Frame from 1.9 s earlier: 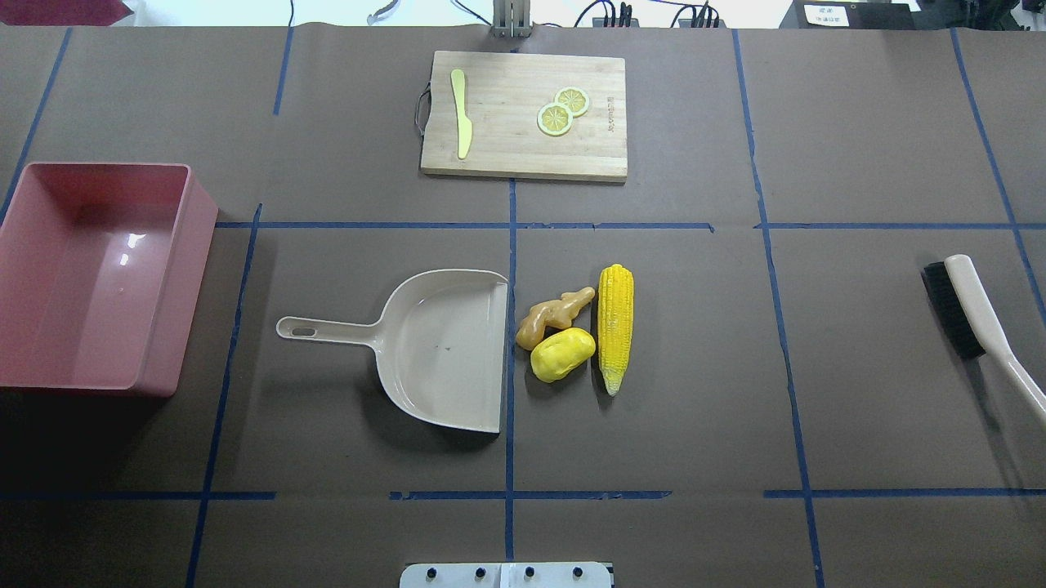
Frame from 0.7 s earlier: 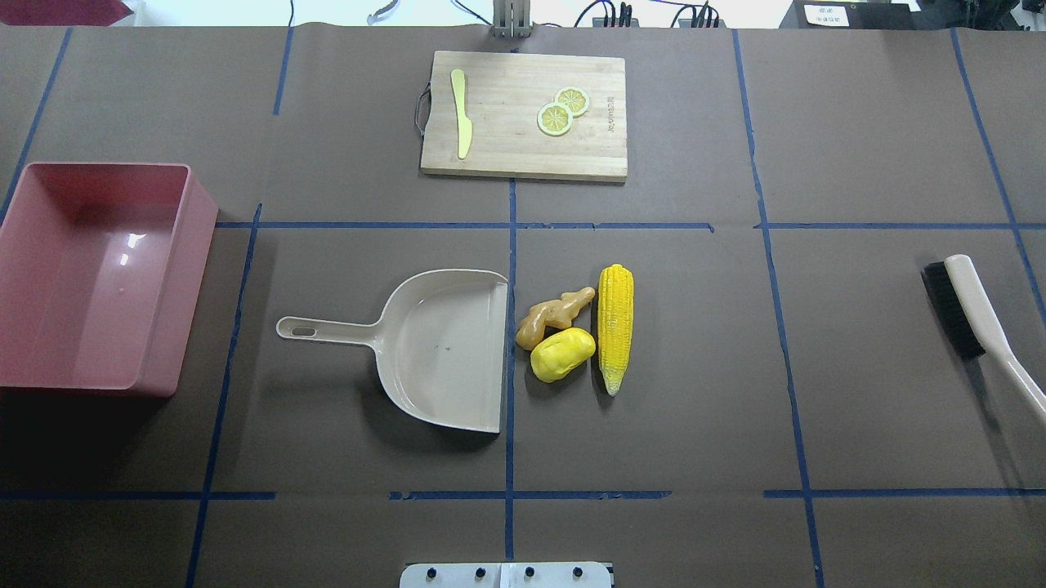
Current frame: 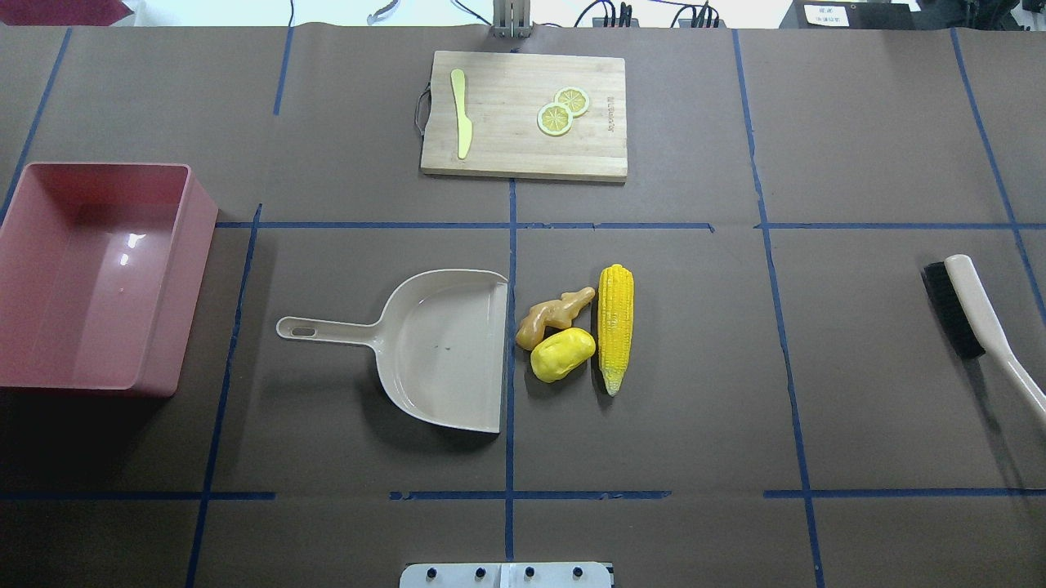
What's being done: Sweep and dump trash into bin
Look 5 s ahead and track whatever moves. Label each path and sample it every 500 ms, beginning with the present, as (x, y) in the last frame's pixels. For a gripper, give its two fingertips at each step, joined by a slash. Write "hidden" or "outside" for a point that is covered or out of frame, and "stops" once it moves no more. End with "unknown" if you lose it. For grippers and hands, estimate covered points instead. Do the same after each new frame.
hand brush with black bristles: (979, 325) (978, 325) (978, 325) (977, 325) (966, 317) (953, 309) (939, 299) (931, 292) (929, 291) stops
robot's left gripper: outside outside outside outside outside outside outside/(17, 174) (178, 135)/(199, 185) (305, 199)/(313, 256) (346, 258)/(342, 320) (370, 300)/(364, 362)
robot's right gripper: outside outside (1009, 358)/outside (982, 389)/(1035, 380) (991, 388)/(1006, 385) (974, 377)/(989, 374) (952, 360)/(967, 357) (944, 354)/(959, 351) (941, 349)/(956, 346) stops

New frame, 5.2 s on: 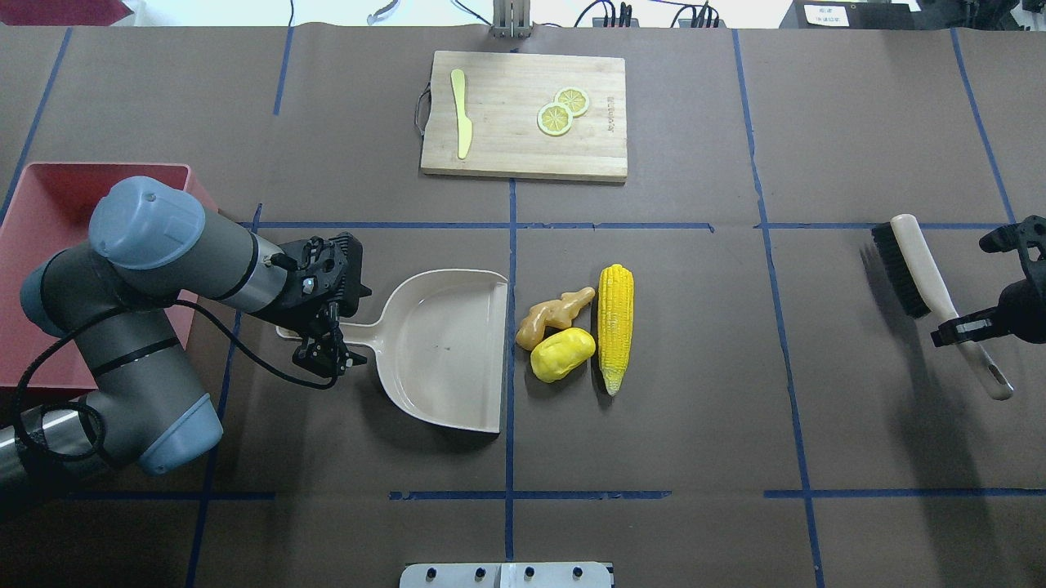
beige dustpan: (430, 346) (430, 346) (430, 347) (425, 337) (417, 314) (407, 304) (415, 301) (425, 306) (430, 314) stops
hand brush with black bristles: (923, 286) (923, 286) (923, 286) (923, 286) (923, 286) (922, 286) (920, 284) (882, 294) (816, 316) (738, 342) (681, 352)
robot's left gripper: (371, 306)/(365, 368) (368, 331)/(361, 392) (365, 336)/(357, 395) (367, 343)/(362, 383) (356, 318)/(355, 339) (343, 295)/(341, 316) (359, 290)/(356, 311) (365, 298)/(363, 319) stops
robot's right gripper: (936, 346)/(951, 344) (936, 347)/(951, 344) (936, 347)/(951, 344) (936, 347)/(951, 344) (936, 346)/(951, 343) (935, 346)/(949, 343) (933, 345)/(948, 342) (893, 356)/(909, 355) (811, 376)/(828, 376) (736, 405)/(752, 407) (665, 413)/(682, 414)

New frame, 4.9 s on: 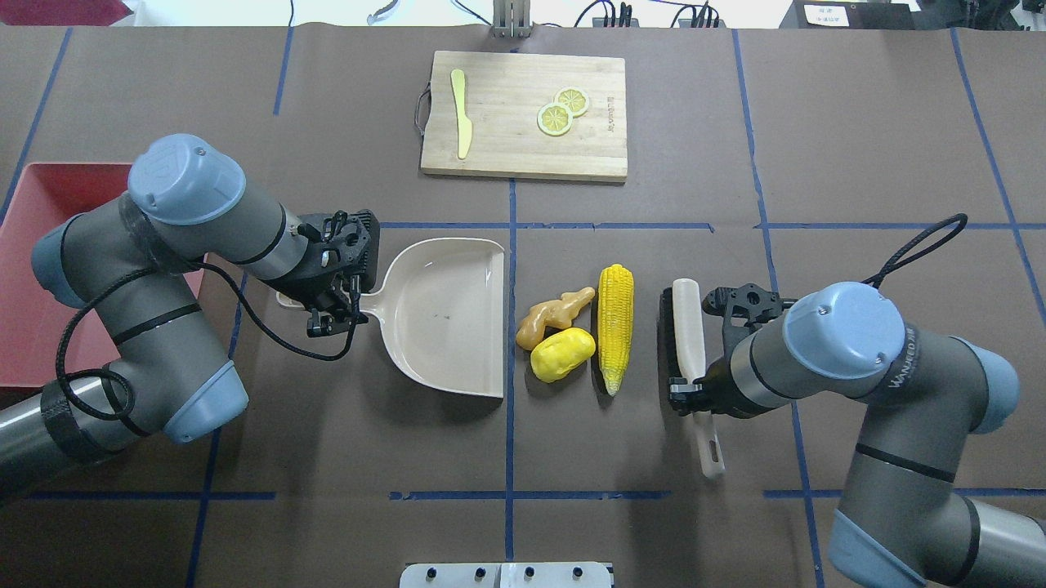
hand brush with black bristles: (688, 353) (661, 350) (634, 347) (613, 345) (582, 345) (557, 346) (536, 346) (516, 346) (504, 346) (491, 346) (490, 342)
ginger root: (552, 315) (544, 313) (535, 312) (528, 310) (504, 303) (483, 297) (464, 296) (444, 296) (432, 297) (419, 299) (417, 297)
yellow lemon: (562, 354) (555, 356) (547, 357) (541, 358) (519, 359) (496, 360) (473, 361) (451, 362) (440, 359) (429, 355) (425, 353)
corn cob: (615, 327) (601, 327) (588, 327) (577, 327) (549, 327) (526, 327) (505, 327) (485, 327) (472, 324) (460, 322) (458, 320)
robot's right gripper: (681, 414)/(698, 415) (632, 407)/(649, 409) (617, 408)/(634, 409) (593, 405)/(609, 406) (571, 406)/(588, 407) (542, 409)/(559, 410) (521, 408)/(538, 409) (500, 407)/(517, 408) (484, 410)/(501, 410) (475, 408)/(492, 408) (475, 402)/(493, 403)

